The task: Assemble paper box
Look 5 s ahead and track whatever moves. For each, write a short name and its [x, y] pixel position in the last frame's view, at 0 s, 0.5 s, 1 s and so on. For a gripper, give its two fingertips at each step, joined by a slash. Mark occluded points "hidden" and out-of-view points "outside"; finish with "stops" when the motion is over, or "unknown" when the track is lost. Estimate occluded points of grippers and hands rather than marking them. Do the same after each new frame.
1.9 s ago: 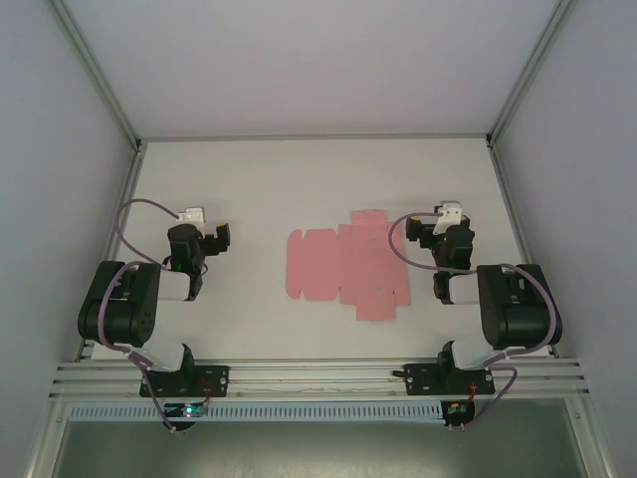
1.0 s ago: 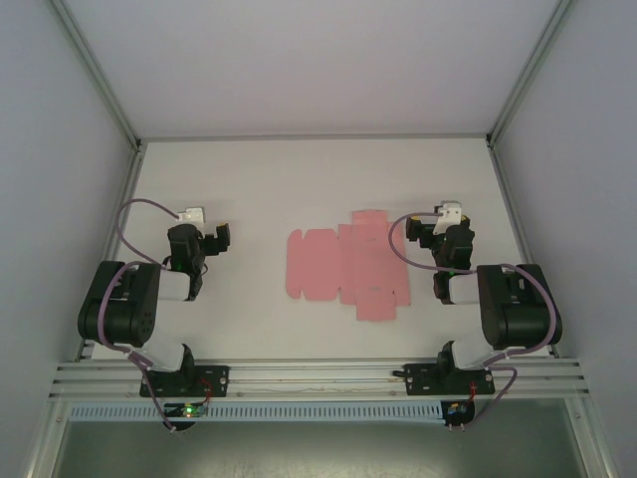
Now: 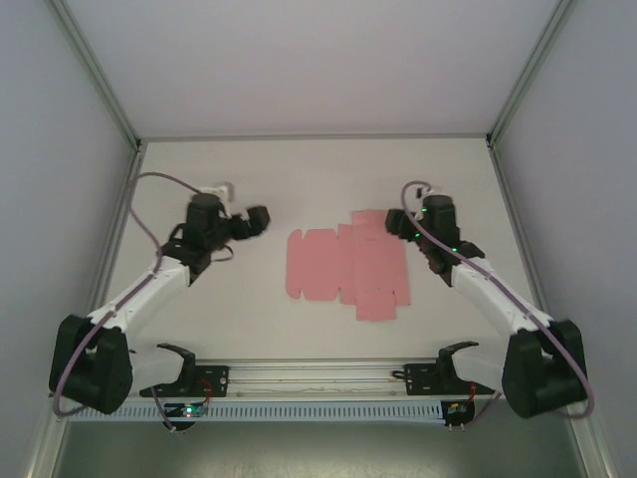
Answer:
pink paper box: [350, 264] [341, 258] [335, 254] [336, 254] [335, 249] [327, 224] [313, 225] [311, 227] [315, 248] [319, 269] [321, 286]
robot's left gripper: [235, 215]/[265, 210] [276, 257]/[303, 249] [279, 258]/[300, 251] [280, 242]/[297, 237] [293, 243]/[293, 243] [274, 232]/[274, 232] [253, 243]/[254, 244] [245, 234]/[250, 237] [185, 245]/[219, 230] [213, 240]/[249, 230] [259, 226]/[291, 229]
robot's right gripper: [393, 212]/[416, 216] [373, 246]/[387, 249] [369, 239]/[381, 243] [368, 239]/[379, 243] [370, 246]/[384, 250] [386, 225]/[407, 219] [378, 235]/[384, 223] [374, 226]/[375, 226] [345, 257]/[345, 257] [338, 243]/[338, 242] [333, 240]/[333, 240]

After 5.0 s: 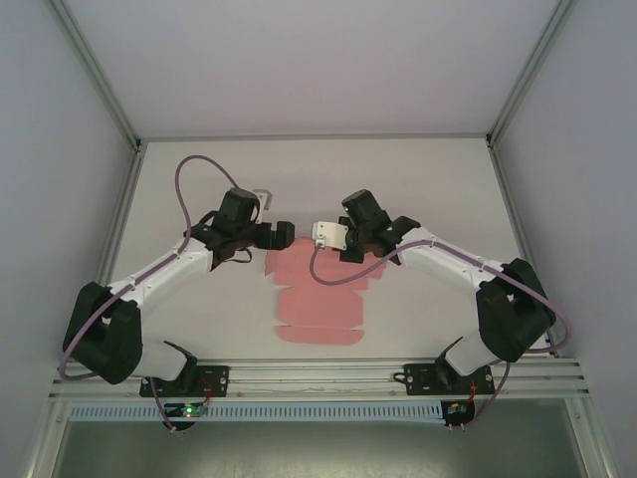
pink paper box: [321, 286] [324, 290] [311, 279] [306, 266] [306, 263] [305, 264] [305, 266] [313, 271] [321, 265] [328, 269] [332, 277]
robot's left gripper: [259, 226]/[291, 230] [274, 229]/[303, 235] [275, 221]/[308, 216] [227, 233]/[260, 226] [225, 256]/[255, 246] [253, 247]/[278, 244] [262, 249]/[284, 247] [247, 256]/[276, 250] [206, 248]/[238, 235] [264, 238]/[284, 239] [292, 246]/[306, 255]
robot's right gripper: [333, 240]/[333, 240] [336, 245]/[336, 245] [334, 241]/[334, 241] [339, 229]/[339, 228] [341, 230]/[341, 230] [341, 231]/[341, 230] [336, 239]/[336, 239] [332, 232]/[332, 232] [336, 225]/[336, 225] [339, 234]/[339, 234] [342, 239]/[342, 238]

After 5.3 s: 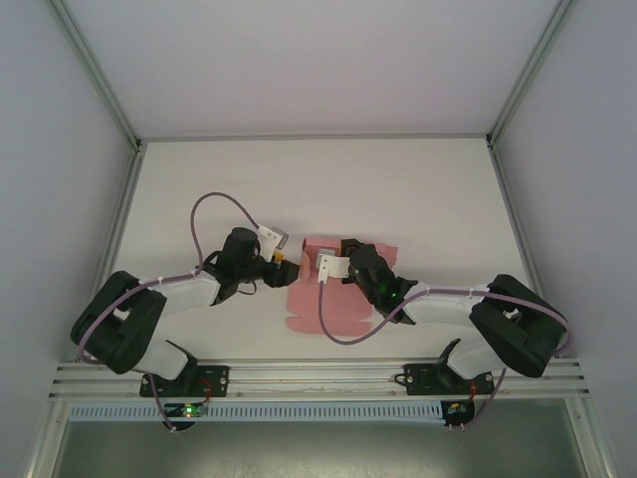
robot's left gripper: [286, 257]/[301, 266] [292, 252]/[307, 263] [297, 252]/[314, 264] [310, 251]/[311, 252] [310, 244]/[312, 245] [291, 245]/[311, 251] [291, 249]/[308, 254] [306, 248]/[309, 249] stops
robot's right gripper: [341, 242]/[341, 242] [342, 242]/[342, 242] [342, 245]/[342, 244] [341, 246]/[341, 246] [343, 242]/[344, 242] [342, 244]/[342, 243] [344, 242]/[344, 242] [343, 242]/[343, 242] [335, 233]/[361, 201] [321, 213]/[349, 193] [313, 229]/[338, 216]

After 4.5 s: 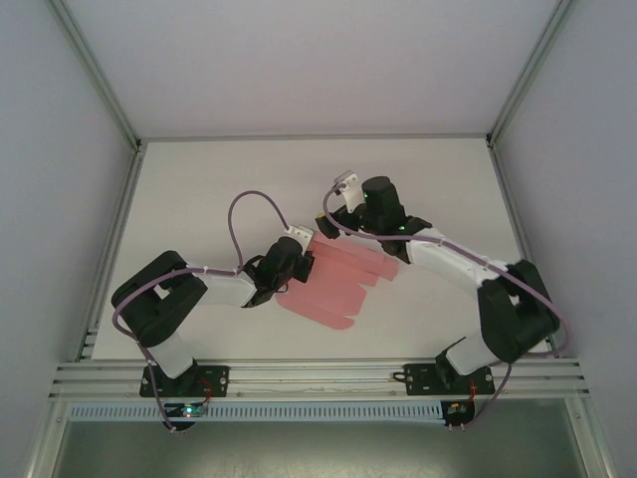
pink paper box: [330, 279] [332, 279] [329, 273] [323, 262] [314, 255] [297, 262] [289, 269] [294, 264] [299, 259] stops
robot's left gripper: [309, 249]/[309, 249] [309, 250]/[310, 250] [308, 249]/[310, 250] [309, 248]/[310, 248] [281, 230]/[282, 230] [265, 241]/[266, 241] [258, 247]/[258, 247] [259, 243]/[260, 243] [260, 248]/[260, 248] stops
robot's right gripper: [320, 213]/[348, 194] [313, 229]/[338, 216] [312, 231]/[335, 221] [315, 228]/[341, 217] [360, 188]/[395, 174] [347, 218]/[374, 202] [333, 239]/[358, 213] [354, 231]/[377, 199] [322, 231]/[325, 219] [319, 222]/[322, 210] [325, 224]/[328, 211]

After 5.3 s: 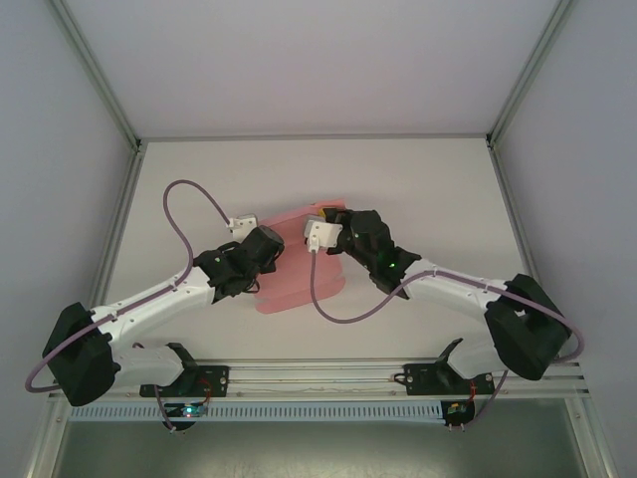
robot's left gripper: [260, 250]/[260, 250] [264, 246]/[264, 246] [266, 239]/[266, 239] [266, 244]/[266, 244] [273, 245]/[273, 245] [276, 243]/[276, 243] [274, 243]/[275, 243] [277, 245]/[278, 245] [277, 247]/[277, 247] [271, 248]/[271, 248] [272, 245]/[272, 245]
robot's right gripper: [319, 212]/[320, 211] [307, 210]/[307, 210] [309, 220]/[327, 213] [370, 235]/[402, 229] [348, 237]/[375, 227] [341, 243]/[367, 230] [363, 239]/[393, 225] [352, 240]/[379, 228] [325, 244]/[351, 227] [388, 217]/[423, 205] [351, 230]/[362, 220]

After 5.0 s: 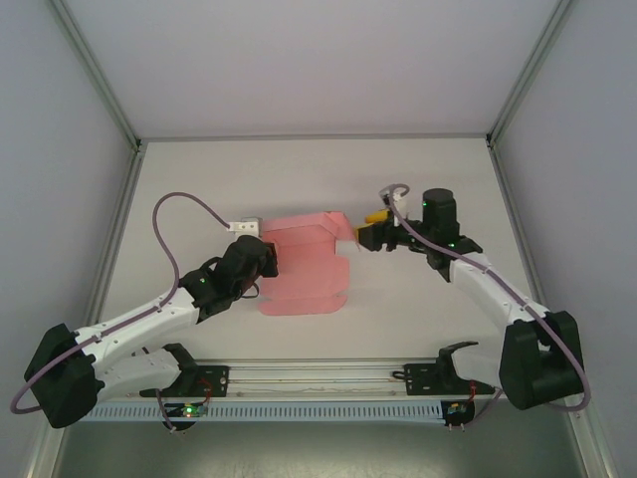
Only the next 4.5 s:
pink paper box: [304, 262] [300, 267] [304, 261] [309, 256] [311, 255] [303, 255] [285, 258] [271, 260] [292, 263] [306, 266]
robot's left gripper: [272, 245]/[272, 245] [272, 248]/[273, 248] [273, 247]/[274, 247] [280, 244]/[280, 244] [284, 242]/[284, 242] [269, 246]/[269, 246] [276, 224]/[276, 224] [291, 246]/[290, 247] [322, 267]/[322, 267] [357, 270]/[332, 277]
robot's right gripper: [354, 228]/[366, 218] [328, 257]/[332, 242] [319, 235]/[332, 223] [335, 215]/[337, 214] [339, 208]/[341, 207] [324, 225]/[357, 205] [390, 218]/[427, 209] [394, 229]/[430, 223] [404, 232]/[441, 228] [415, 231]/[452, 231]

